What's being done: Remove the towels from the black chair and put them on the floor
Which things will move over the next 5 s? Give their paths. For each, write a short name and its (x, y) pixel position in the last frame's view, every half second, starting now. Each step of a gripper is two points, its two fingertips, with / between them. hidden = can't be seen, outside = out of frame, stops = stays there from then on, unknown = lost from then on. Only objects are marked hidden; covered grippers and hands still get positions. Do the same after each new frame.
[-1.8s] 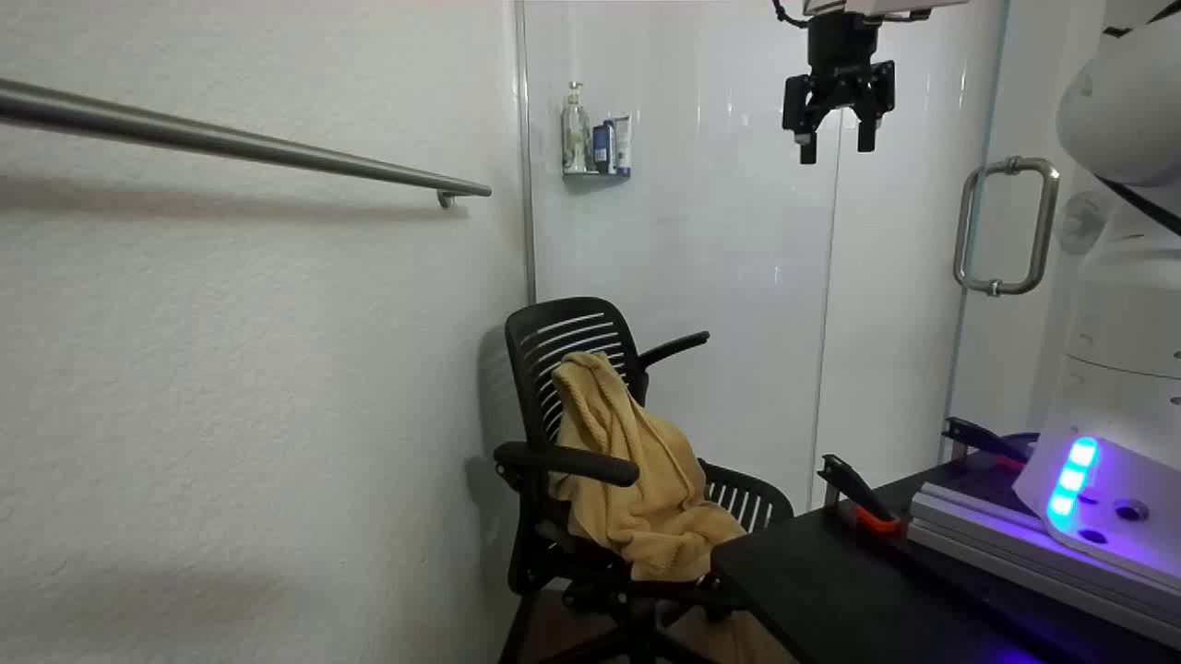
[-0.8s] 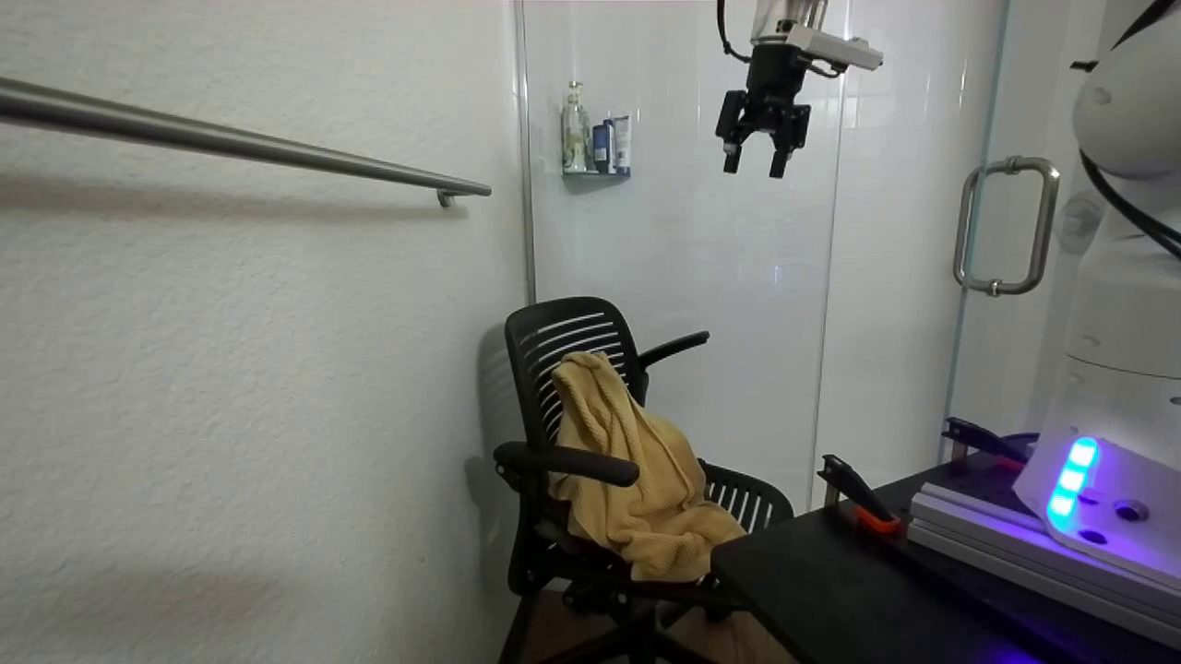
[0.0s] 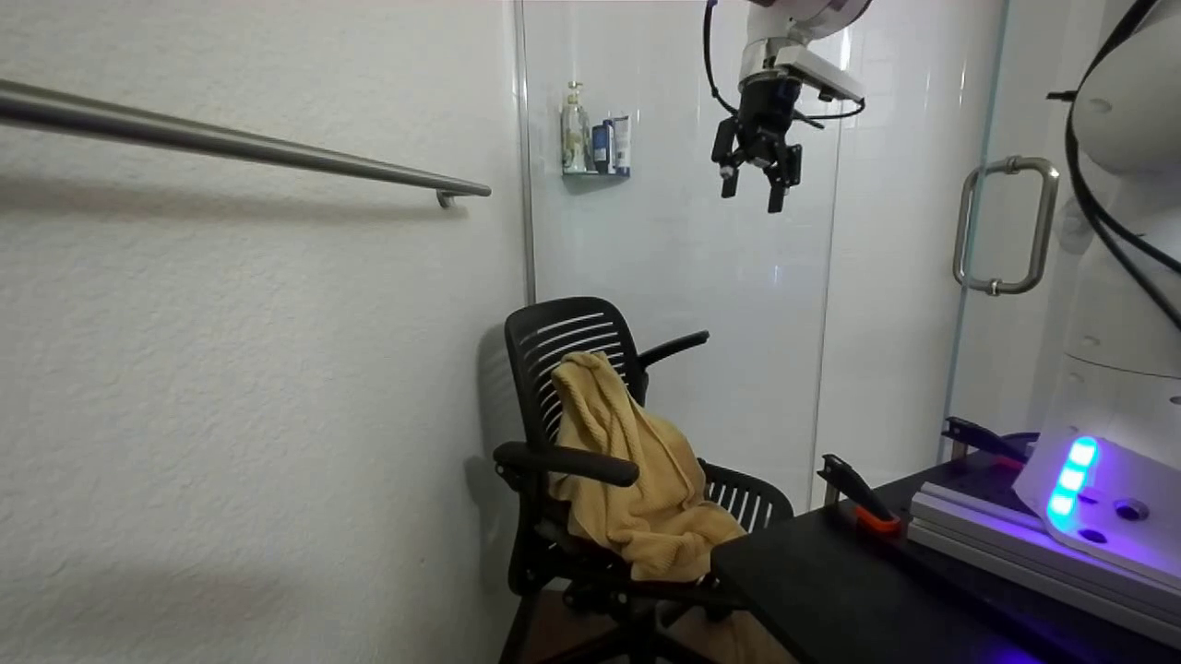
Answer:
gripper: (771, 213)/(730, 199) (745, 298)/(703, 284) (726, 357)/(688, 357) (715, 359)/(676, 363) (693, 361)/(655, 367) (670, 386)/(631, 385) (670, 394)/(631, 393) (662, 414)/(626, 413) (641, 413)/(624, 412) (634, 410)/(633, 410) (620, 363)/(619, 362)

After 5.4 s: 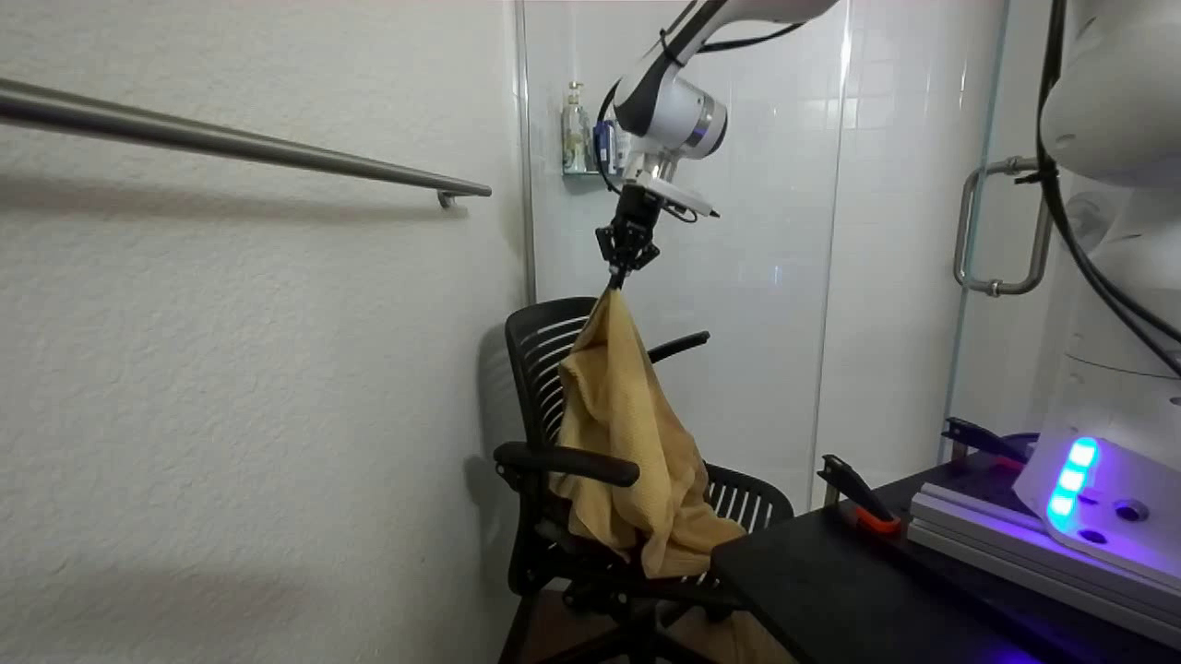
yellow towel: (631, 454) (631, 414) (598, 365) (555, 287) (524, 260) (502, 274) (492, 316) (491, 363) (508, 424) (540, 503) (557, 539)
gripper: (615, 290)/(615, 290) (588, 194)/(587, 194) (532, 76)/(531, 76) outside outside outside outside (332, 79)/(331, 78) (339, 120)/(338, 118) (476, 211)/(474, 205) (507, 247)/(497, 227)

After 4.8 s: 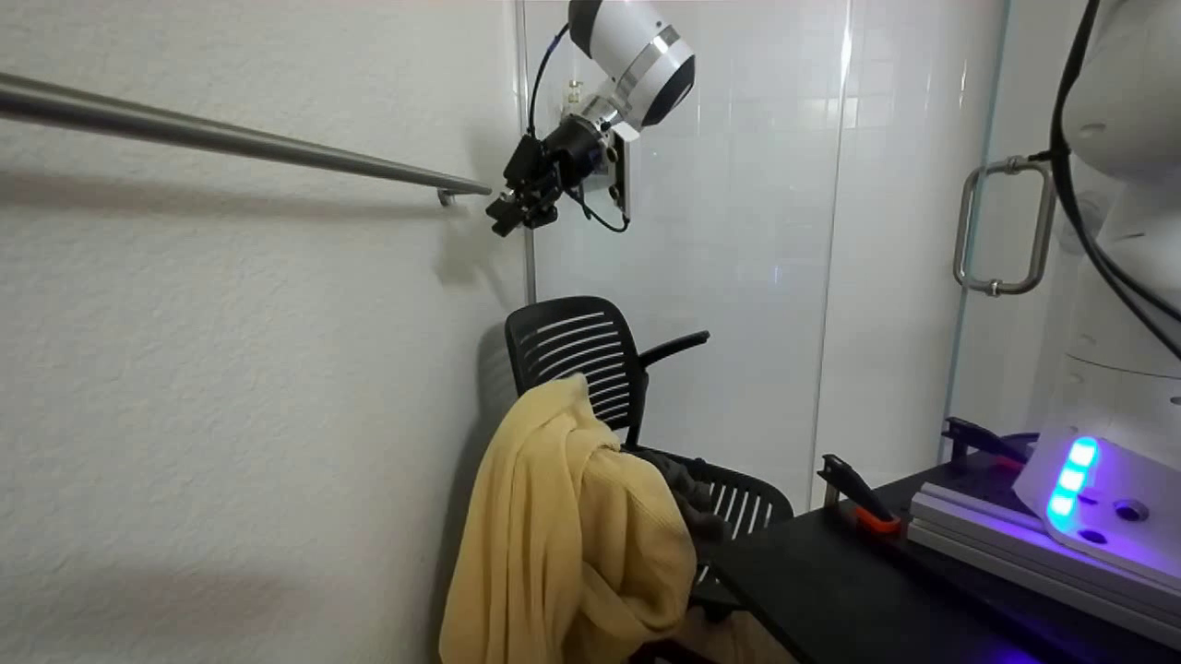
gripper: (501, 235)/(496, 221) (556, 267)/(535, 241) (644, 325)/(603, 306) (691, 385)/(644, 376) (709, 375)/(666, 365) (669, 392)/(631, 376) (647, 413)/(610, 391) (669, 453)/(631, 437) (664, 472)/(631, 472) (650, 442)/(623, 457) (657, 443)/(629, 458)

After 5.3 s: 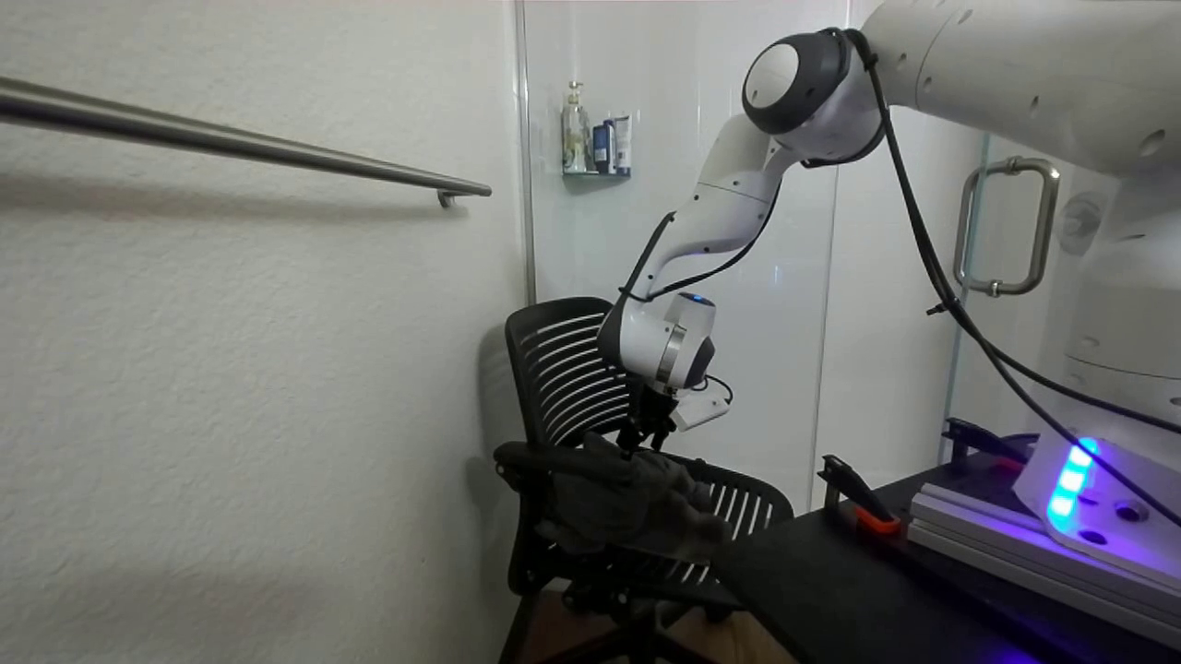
dark grey towel: (626, 491) (626, 491) (626, 491) (622, 467) (618, 443) (601, 392) (541, 332) hidden hidden hidden hidden
gripper: (655, 449)/(629, 462) (635, 451)/(619, 458) (625, 458)/(624, 459) (604, 411)/(603, 411) (599, 323)/(598, 322) (580, 256)/(579, 256) (497, 181)/(495, 181) (391, 140)/(389, 138) (491, 162)/(475, 154) (644, 174)/(591, 160) (743, 241)/(683, 219)

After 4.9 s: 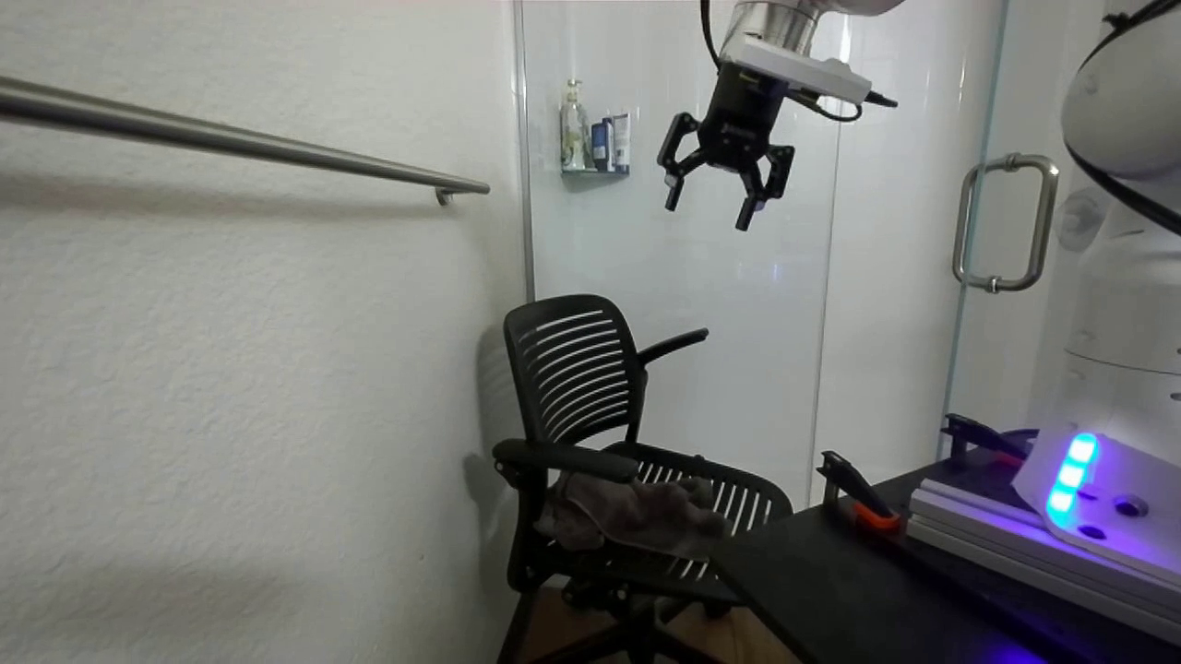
gripper: (738, 230)/(674, 212) (760, 283)/(706, 258) (730, 337)/(684, 308) (721, 356)/(674, 328) (730, 457)/(678, 441) (706, 470)/(660, 471) (688, 478)/(650, 488) (637, 480)/(607, 500) (636, 463)/(610, 486) (621, 468)/(592, 486) (611, 490)/(592, 503)

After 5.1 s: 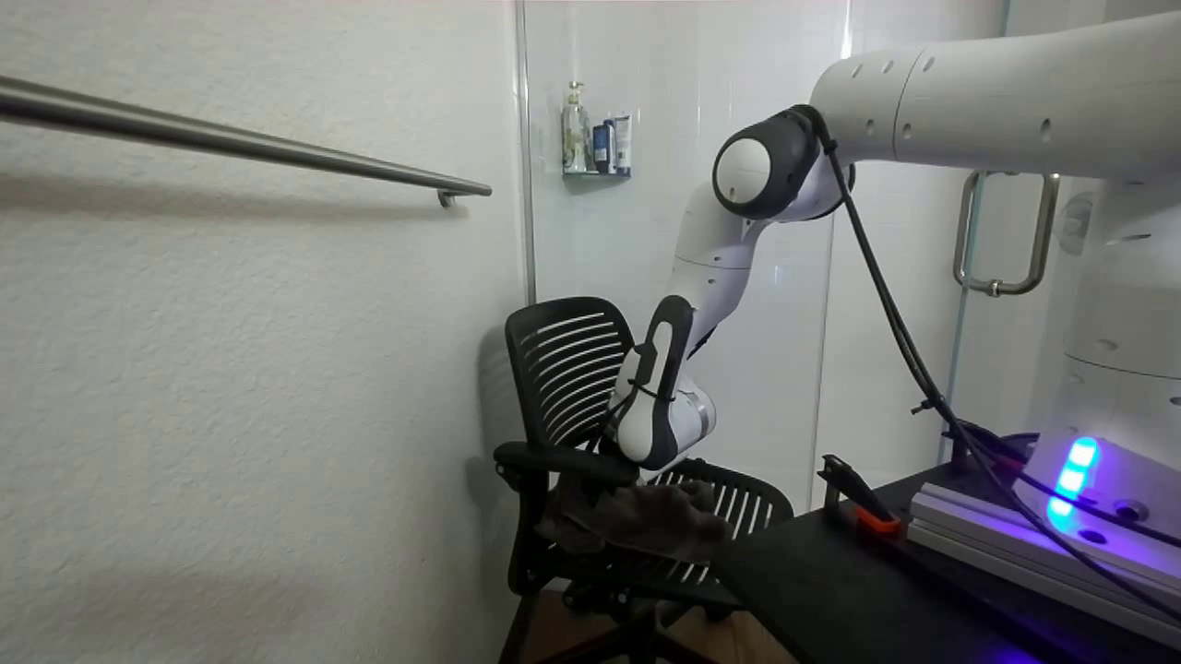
brownish grey towel: (631, 518) (626, 511) (620, 503) (604, 460) (580, 393) (557, 344) (536, 364) (525, 378) (523, 389) (533, 410) (552, 439)
gripper: (608, 494)/(591, 505) (597, 501)/(596, 502) (590, 464)/(589, 465) (584, 364)/(583, 365) (547, 274)/(546, 275) (542, 231)/(541, 233) (493, 293)/(491, 295) (422, 305)/(420, 307) (413, 335)/(412, 337) (421, 377)/(420, 378) (464, 416)/(463, 418)

